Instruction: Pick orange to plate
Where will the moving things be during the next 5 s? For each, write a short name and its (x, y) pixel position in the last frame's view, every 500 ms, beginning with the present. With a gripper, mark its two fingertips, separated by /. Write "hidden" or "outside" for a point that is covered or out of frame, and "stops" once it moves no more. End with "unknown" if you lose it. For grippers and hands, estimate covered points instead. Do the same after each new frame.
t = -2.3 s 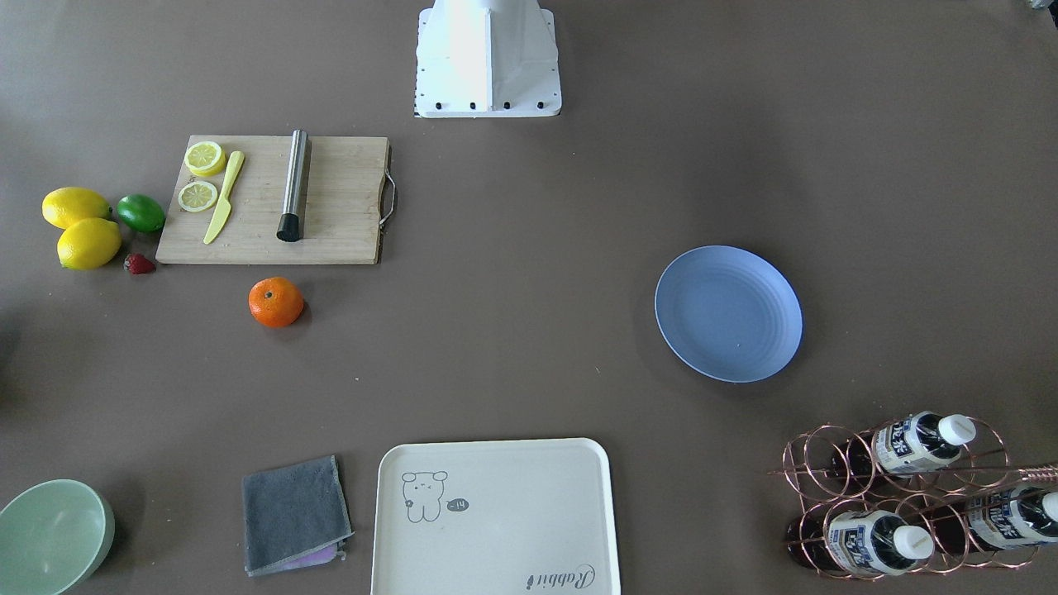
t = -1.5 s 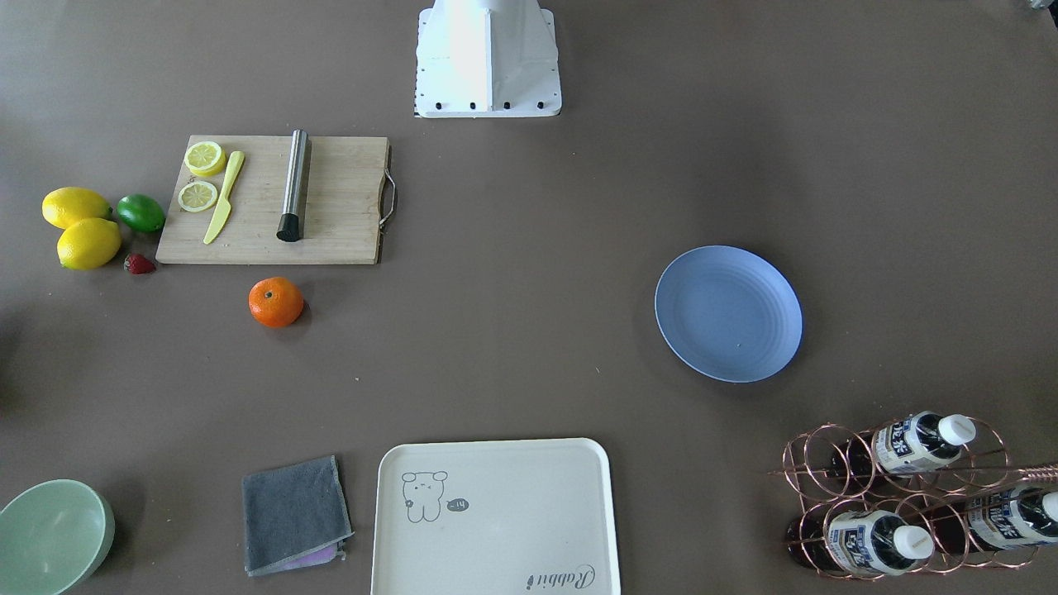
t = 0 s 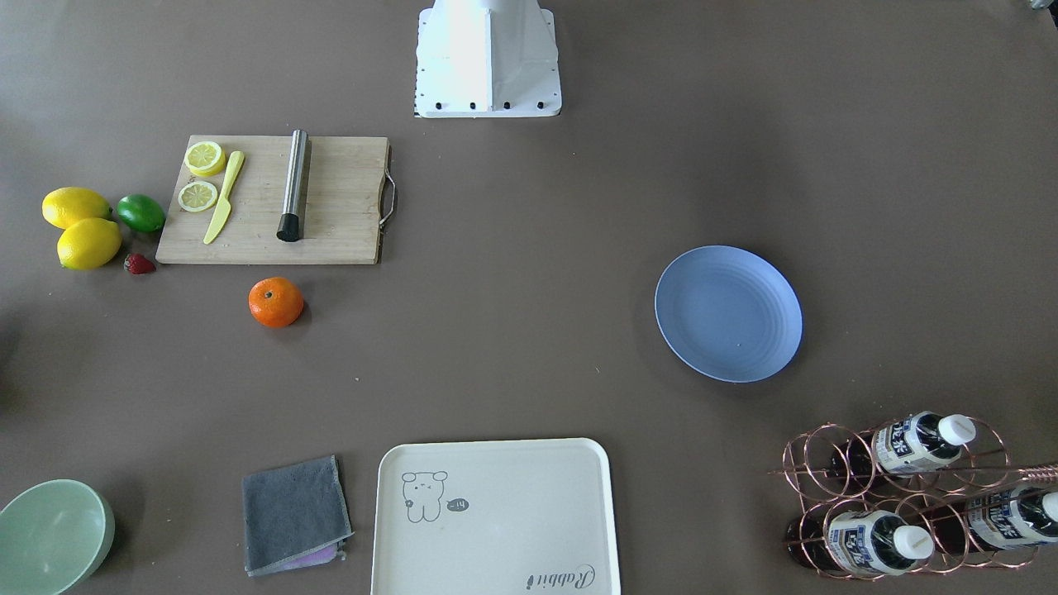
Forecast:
robot's left gripper: outside outside outside outside outside outside outside outside outside (1044, 272)/(985, 268) (936, 278)/(889, 277)

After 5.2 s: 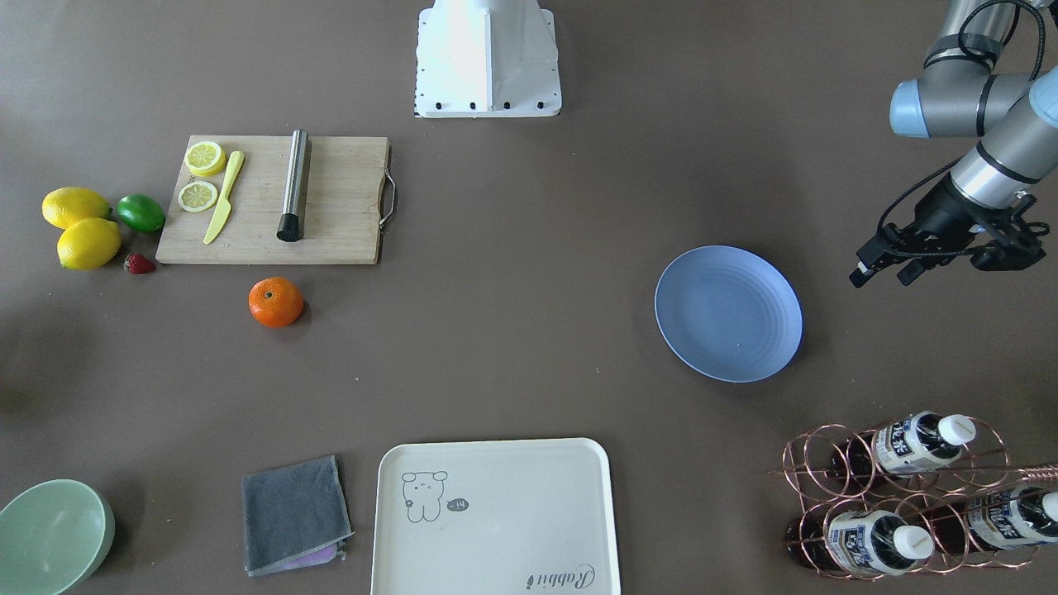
blue plate: (727, 312) (727, 312) (726, 312) (722, 311) (719, 309) (685, 318) (629, 319) (566, 305) (503, 292) (476, 286) (476, 286)
robot's left gripper: (903, 281)/(858, 282) (863, 289)/(818, 291) (822, 298)/(776, 297) (788, 301)/(752, 299) (780, 302)/(778, 302) (750, 305)/(748, 305) (651, 301)/(648, 301) (574, 272)/(572, 272) (547, 259)/(544, 260) (573, 273)/(543, 277) (601, 281)/(555, 289)
robot's right gripper: outside outside (13, 318)/outside (19, 317)/outside (20, 317)/outside (36, 324)/outside (122, 333)/(57, 329) (208, 321)/(146, 317) (246, 309)/(185, 306) (279, 302)/(218, 300) (304, 295)/(244, 294)

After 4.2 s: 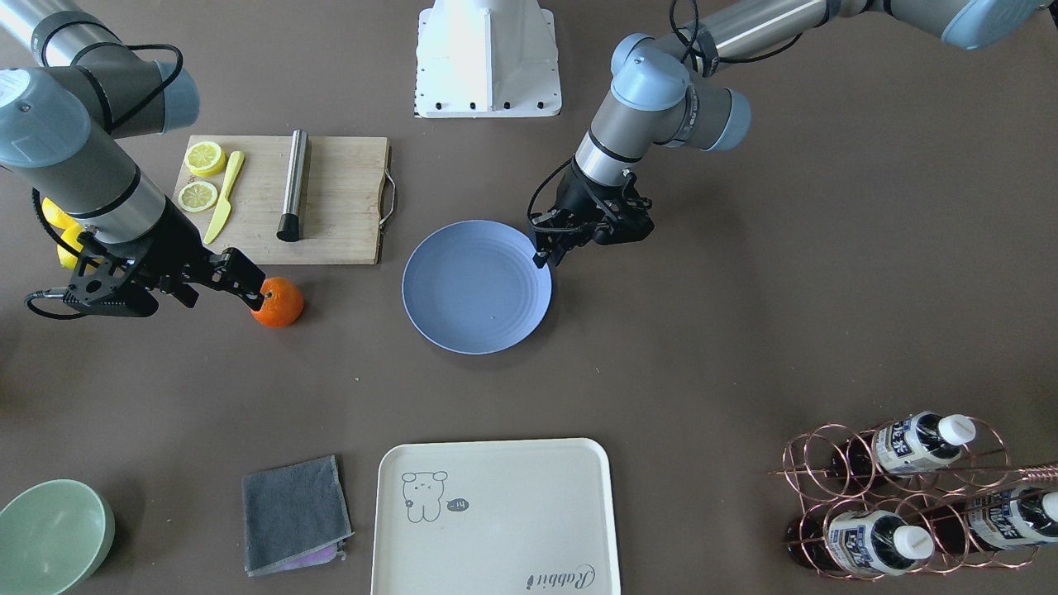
orange: (276, 302) (276, 302) (276, 302) (289, 301) (324, 298) (359, 295) (402, 288) (447, 280) (473, 277) stops
robot's left gripper: (549, 262)/(542, 263) (592, 277)/(548, 283) (603, 282)/(557, 290) (603, 283)/(557, 291) (604, 283)/(558, 291) (648, 299)/(595, 301) (775, 311)/(714, 310) (824, 304)/(766, 297) (830, 305)/(772, 298) (830, 304)/(772, 298) (872, 280)/(817, 275)
robot's right gripper: (259, 306)/(198, 303) (293, 299)/(233, 298) (303, 297)/(244, 296) (300, 306)/(242, 304) (309, 307)/(263, 306) (373, 302)/(325, 302) (456, 274)/(408, 275) (494, 275)/(448, 276) (497, 284)/(452, 285) (512, 275)/(453, 277) (446, 225)/(379, 223)

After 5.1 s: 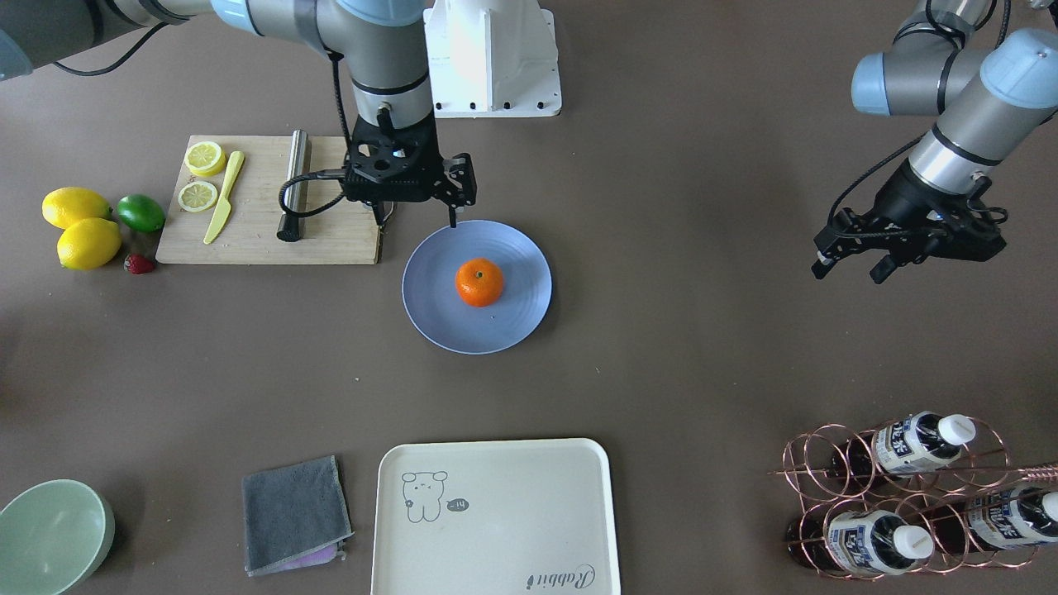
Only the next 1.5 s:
robot's left gripper: (886, 278)/(831, 274) outside/(1003, 251) outside outside
robot's right gripper: (423, 221)/(355, 219) (201, 241)/(121, 245) outside outside

